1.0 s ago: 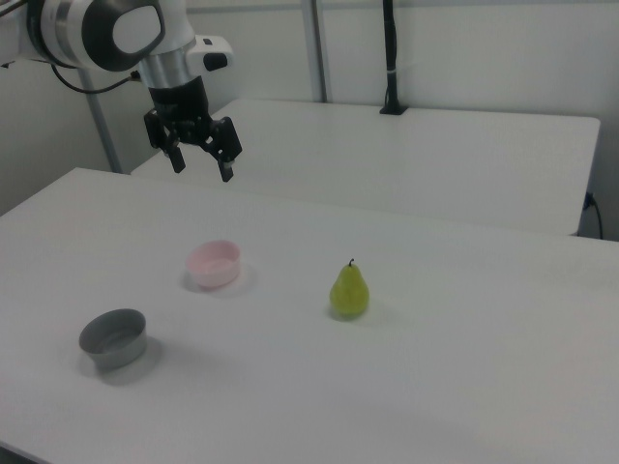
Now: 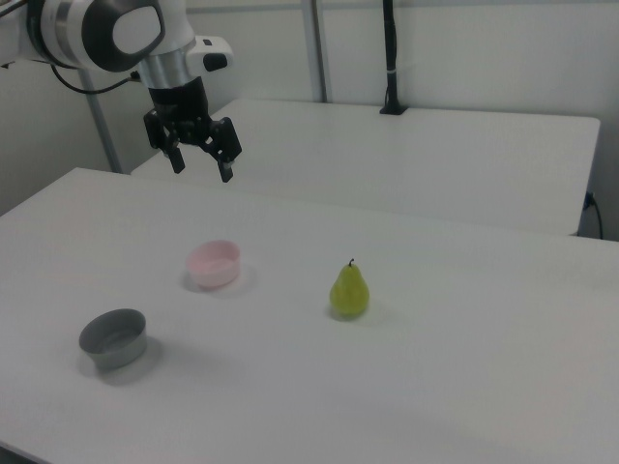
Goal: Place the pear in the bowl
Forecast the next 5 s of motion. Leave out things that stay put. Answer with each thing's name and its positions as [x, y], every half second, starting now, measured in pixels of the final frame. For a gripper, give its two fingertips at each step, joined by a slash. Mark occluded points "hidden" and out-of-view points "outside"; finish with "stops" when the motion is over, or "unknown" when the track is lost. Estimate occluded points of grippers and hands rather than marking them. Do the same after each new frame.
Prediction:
green pear: [349, 292] [349, 292] [349, 292] [349, 292] [349, 292] [349, 292] [349, 292] [349, 292] [348, 291] [347, 290] [325, 260]
gripper: [227, 179]/[184, 171] [229, 178]/[184, 172] [261, 182]/[208, 186] [297, 209]/[243, 212] [328, 224]/[278, 223] [343, 247]/[299, 240] [360, 268]/[319, 260] [369, 279]/[328, 271] [369, 288]/[332, 280] [361, 289]/[336, 283] [351, 273]/[326, 268]

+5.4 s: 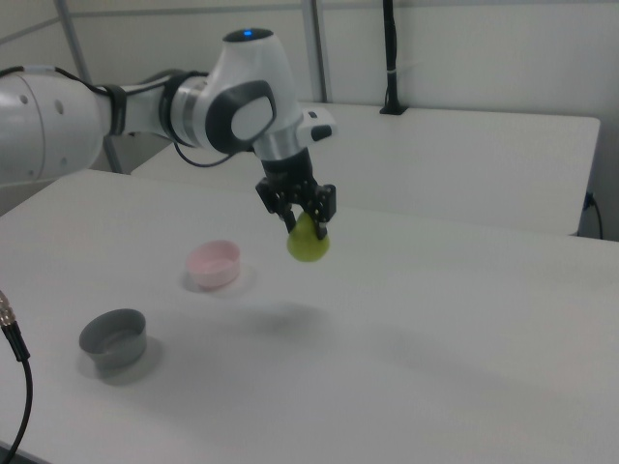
green pear: [308, 237] [262, 208] [237, 206] [222, 218] [207, 231] [204, 239] [205, 246] [207, 253] stops
gripper: [324, 237]/[297, 233] [278, 207]/[251, 204] [233, 185]/[205, 183] [214, 196]/[188, 194] [216, 224]/[192, 222] [215, 245]/[192, 243] [221, 249]/[198, 248] [233, 241]/[196, 239] [230, 211]/[190, 208] [218, 194]/[175, 187] [219, 191]/[173, 183]

